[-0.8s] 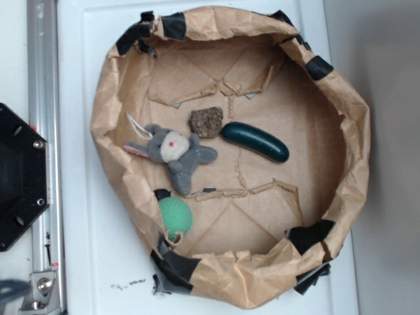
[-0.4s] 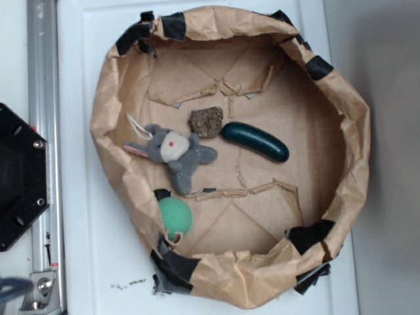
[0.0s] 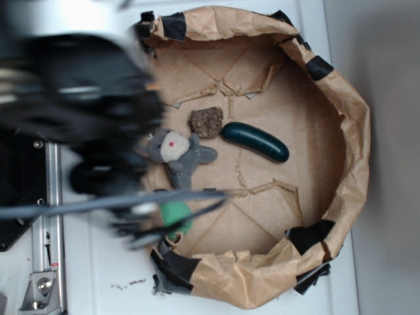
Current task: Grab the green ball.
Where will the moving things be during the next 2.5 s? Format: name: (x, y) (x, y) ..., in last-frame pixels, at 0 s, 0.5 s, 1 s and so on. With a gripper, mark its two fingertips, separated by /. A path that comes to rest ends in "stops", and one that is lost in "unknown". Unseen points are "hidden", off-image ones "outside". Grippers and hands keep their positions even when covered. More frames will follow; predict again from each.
green ball: (173, 217) (173, 217) (173, 217) (171, 222) (174, 190) (210, 135)
black robot gripper: (84, 172)/(114, 214) (169, 168)/(206, 204) (156, 203)/(183, 241) (159, 209)/(179, 238) (165, 177)/(183, 205) (202, 120)/(219, 149)

